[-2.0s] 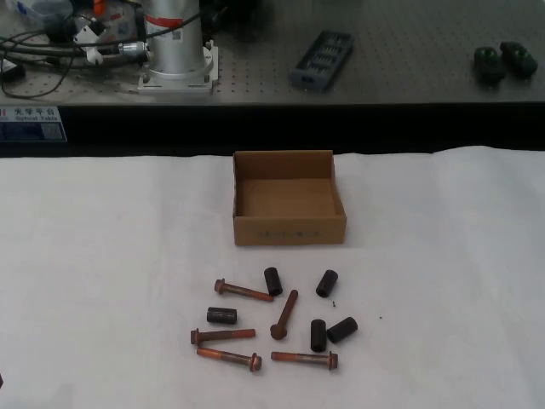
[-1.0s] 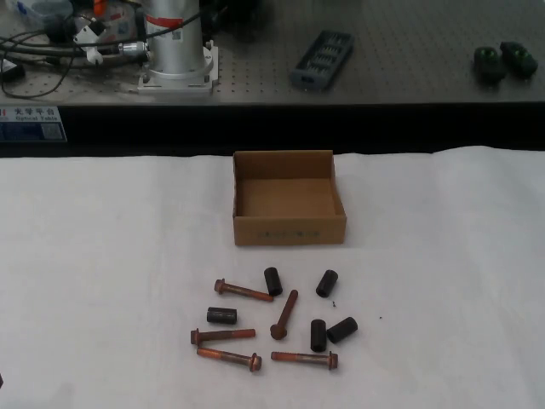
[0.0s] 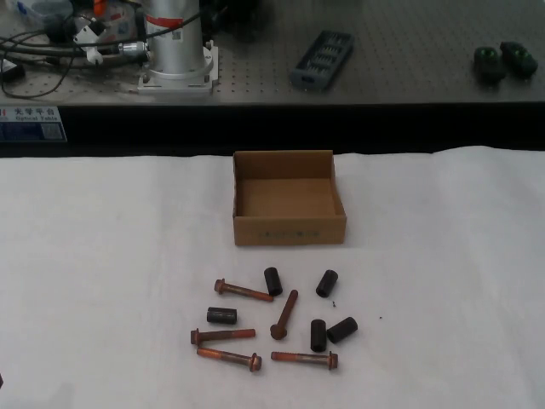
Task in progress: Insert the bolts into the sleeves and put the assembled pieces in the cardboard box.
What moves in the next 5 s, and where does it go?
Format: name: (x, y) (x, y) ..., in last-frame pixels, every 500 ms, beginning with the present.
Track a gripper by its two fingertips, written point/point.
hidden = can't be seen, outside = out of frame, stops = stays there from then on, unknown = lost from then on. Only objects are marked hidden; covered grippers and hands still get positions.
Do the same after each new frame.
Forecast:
black cylindrical sleeve: (342, 330) (342, 330) (342, 330) (342, 330) (342, 330) (342, 330) (342, 330) (342, 330) (342, 330) (339, 330) (332, 301)
rusty flange bolt: (306, 359) (306, 359) (306, 359) (306, 359) (306, 359) (306, 359) (306, 359) (306, 359) (306, 359) (303, 361) (294, 368)
left gripper: outside outside outside outside (37, 274)/(32, 236) (38, 291)/(34, 259) (38, 295)/(34, 264) (38, 295)/(34, 264) (38, 300)/(34, 271) (40, 332)/(44, 291) (58, 397)/(101, 312)
right gripper: outside outside outside outside (504, 206)/(470, 171) (373, 284)/(339, 258) (371, 331)/(347, 314) (362, 334)/(339, 317) (347, 352)/(336, 322) (341, 342)/(334, 322) (337, 311)/(326, 293)

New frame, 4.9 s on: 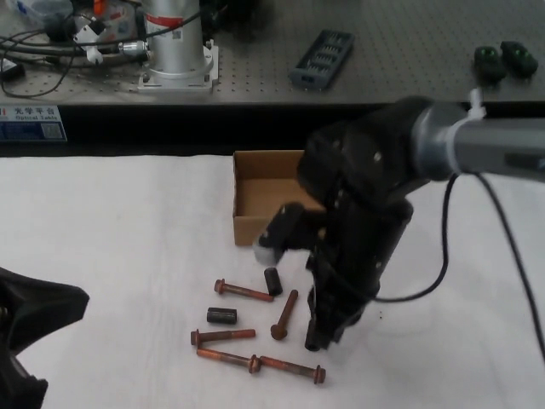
black cylindrical sleeve: (327, 320) (354, 222) hidden hidden hidden hidden hidden hidden hidden hidden hidden
rusty flange bolt: (294, 368) (294, 368) (294, 368) (294, 368) (294, 368) (293, 370) (293, 372) (299, 362) (322, 236) (343, 130) (355, 84)
rusty flange bolt: (230, 358) (230, 358) (230, 358) (230, 358) (230, 358) (229, 359) (229, 361) (224, 369) (221, 374) stops
left gripper: (44, 394)/(86, 305) (115, 407)/(162, 339) (177, 397)/(209, 343) (240, 386)/(256, 348) (290, 377)/(294, 352) (292, 378)/(295, 359) (294, 379)/(297, 366) (301, 367)/(303, 357) (329, 244)/(325, 229) (355, 133)/(347, 118) (373, 77)/(363, 68)
right gripper: (332, 331)/(320, 314) (358, 232)/(347, 213) outside outside outside outside outside outside (536, 198)/(542, 184) (495, 190)/(502, 175) (427, 177)/(436, 161)

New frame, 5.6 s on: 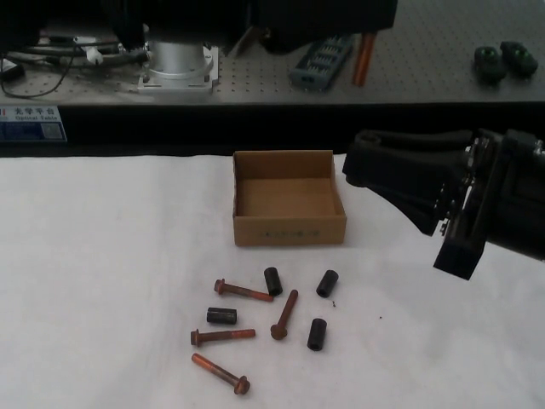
black cylindrical sleeve: (362, 158) (366, 154) (370, 145) (374, 131) (374, 127) (374, 126) (374, 126) (377, 120) (382, 109) (386, 101) (393, 76)
rusty flange bolt: (370, 30) (381, 38) (386, 42) (381, 39) (384, 41) (388, 44) (389, 44) (393, 47) (401, 50) (398, 63) (393, 80)
left gripper: (394, 10)/(381, 9) (403, 22)/(391, 20) (407, 28)/(394, 26) (402, 24)/(390, 24) (405, 25)/(393, 24) (410, 26)/(398, 26) (412, 26)/(399, 25) (413, 40)/(401, 39) (415, 65)/(402, 63) (414, 45)/(392, 42) (378, 8)/(353, 7)
right gripper: (346, 162)/(358, 144) (350, 157)/(361, 139) (354, 147)/(364, 130) (358, 133)/(369, 114) (358, 130)/(369, 111) (357, 130)/(368, 111) (357, 130)/(367, 110) (361, 123)/(370, 103) (367, 113)/(376, 92) (370, 104)/(381, 85) (377, 79)/(385, 61)

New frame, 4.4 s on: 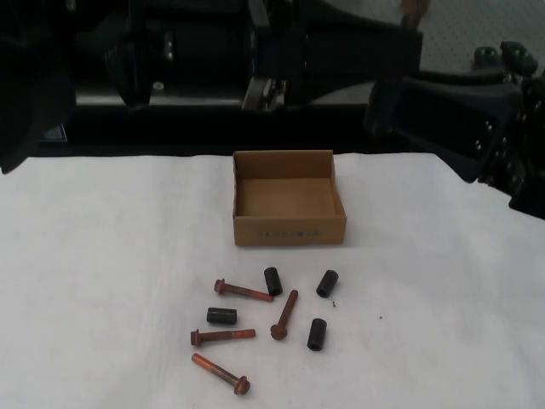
black cylindrical sleeve: (385, 107) (392, 81) (380, 56) (355, 49) (301, 104) (305, 157) (313, 169) (306, 183) (282, 194) (268, 198) (253, 203)
rusty flange bolt: (399, 60) (394, 77) (379, 69) (354, 62) (301, 116) (305, 167) (313, 179) (306, 191) (284, 199) (270, 202) (256, 206)
left gripper: (421, 53)/(400, 49) (385, 15)/(361, 14) (322, 60)/(300, 54) (239, 158)/(221, 145) (215, 164)/(194, 153) (212, 180)/(192, 169) (212, 183)/(191, 172) (211, 185)/(191, 174) (209, 194)/(189, 183) (202, 217)/(183, 206) (195, 241)/(178, 230)
right gripper: (369, 109)/(380, 89) (375, 84)/(384, 66) (366, 58)/(373, 43) (343, 50)/(350, 39) (291, 107)/(301, 98) (295, 161)/(306, 152) (307, 176)/(308, 167) (318, 185)/(309, 177) (323, 205)/(306, 200) (324, 251)/(304, 251) (324, 298)/(301, 302)

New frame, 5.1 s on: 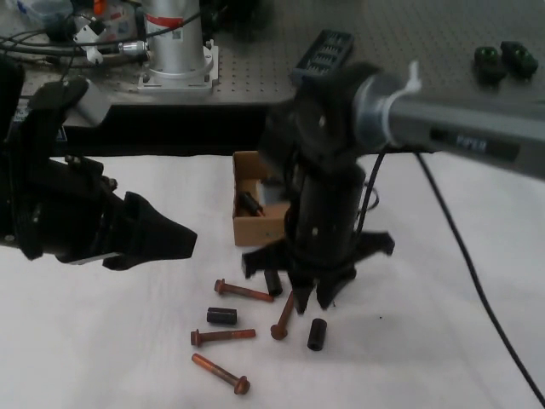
black cylindrical sleeve: (317, 335) (317, 335) (318, 334) (319, 334) (330, 321) (378, 253) (464, 210) hidden hidden hidden hidden
left gripper: (194, 245)/(177, 234) (188, 234)/(171, 224) (188, 234)/(171, 224) (188, 234)/(171, 224) (189, 238)/(171, 224) (194, 266)/(182, 240) (212, 328)/(225, 299) (227, 347)/(233, 322) (216, 379)/(222, 353) (222, 403)/(228, 376) (222, 393)/(226, 377)
right gripper: (324, 308)/(301, 312) (323, 321)/(297, 321) (331, 340)/(307, 336) (329, 339)/(307, 333) (339, 332)/(319, 328) (385, 262)/(368, 259) (468, 218)/(454, 210) outside outside outside outside

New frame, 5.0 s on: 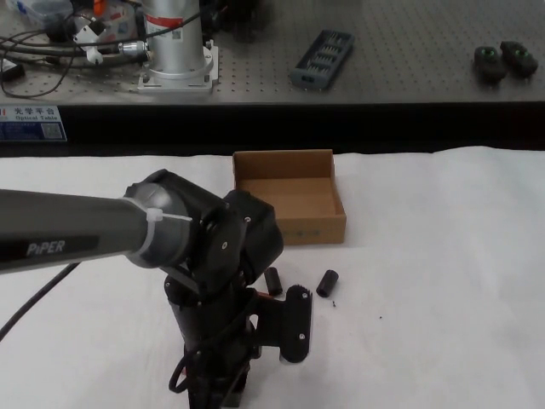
black cylindrical sleeve: hidden hidden hidden (444, 223) (385, 153) (366, 133) (363, 153) (358, 178) (357, 177) (363, 161) (369, 149)
rusty flange bolt: (214, 378) (231, 355) (347, 143) (376, 0) (384, 9) (385, 34) (378, 87) (368, 133) (360, 165) (360, 170) (367, 161)
left gripper: (222, 393)/(226, 377) (242, 361)/(244, 349) (373, 141)/(365, 120) (409, 0)/(392, 0) (416, 0)/(399, 0) (422, 15)/(405, 15) (423, 56)/(405, 53) (410, 100)/(394, 95) (397, 142)/(376, 130) (373, 162)/(345, 135) (278, 143)/(315, 111)
right gripper: outside outside outside (425, 233)/(439, 210) (366, 163)/(380, 139) (348, 144)/(362, 118) (346, 166)/(359, 138) (345, 197)/(353, 165) (346, 196)/(354, 165) (350, 173)/(359, 147) (353, 158)/(364, 136)

